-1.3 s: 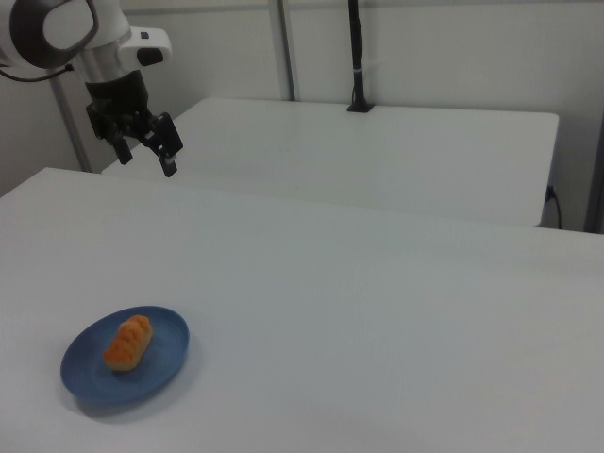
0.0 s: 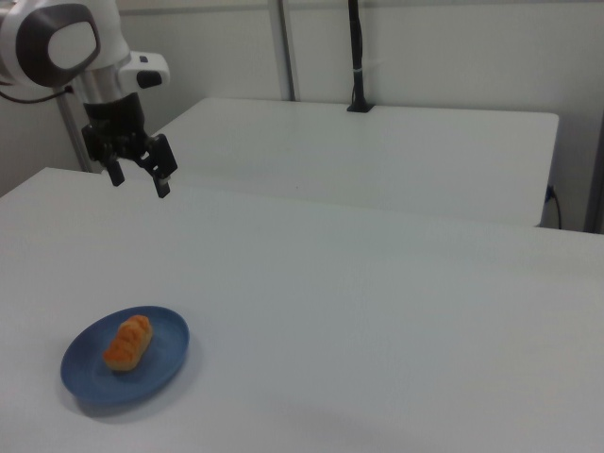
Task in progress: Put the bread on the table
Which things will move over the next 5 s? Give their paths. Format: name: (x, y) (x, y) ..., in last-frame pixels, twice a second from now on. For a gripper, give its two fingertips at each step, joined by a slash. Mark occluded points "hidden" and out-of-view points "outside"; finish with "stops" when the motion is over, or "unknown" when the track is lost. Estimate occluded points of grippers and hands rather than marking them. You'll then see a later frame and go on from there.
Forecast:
golden bread roll: (128, 343) (128, 343) (128, 343) (128, 343) (128, 343) (128, 344) (128, 345) (121, 318) (76, 297) (17, 278) (0, 285)
gripper: (166, 194)/(125, 184) (139, 234)/(89, 229) (129, 293)/(78, 287) (132, 334)/(83, 329) (144, 344)/(99, 340) (152, 344)/(114, 341) (143, 349)/(127, 347) (135, 324)/(121, 323) (114, 287)/(99, 286) (13, 272)/outside outside

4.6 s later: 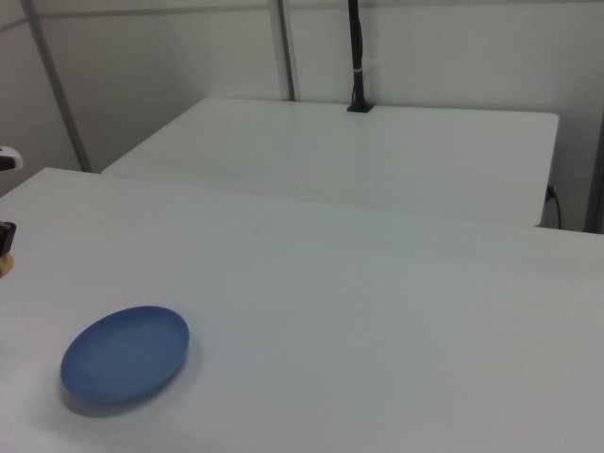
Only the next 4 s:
golden bread roll: (0, 273) (0, 290) (0, 307) (0, 311) stops
gripper: outside outside outside outside (9, 312)/outside (29, 261)/outside (66, 206)/(37, 193) (128, 203)/(92, 190) (166, 189)/(121, 182)

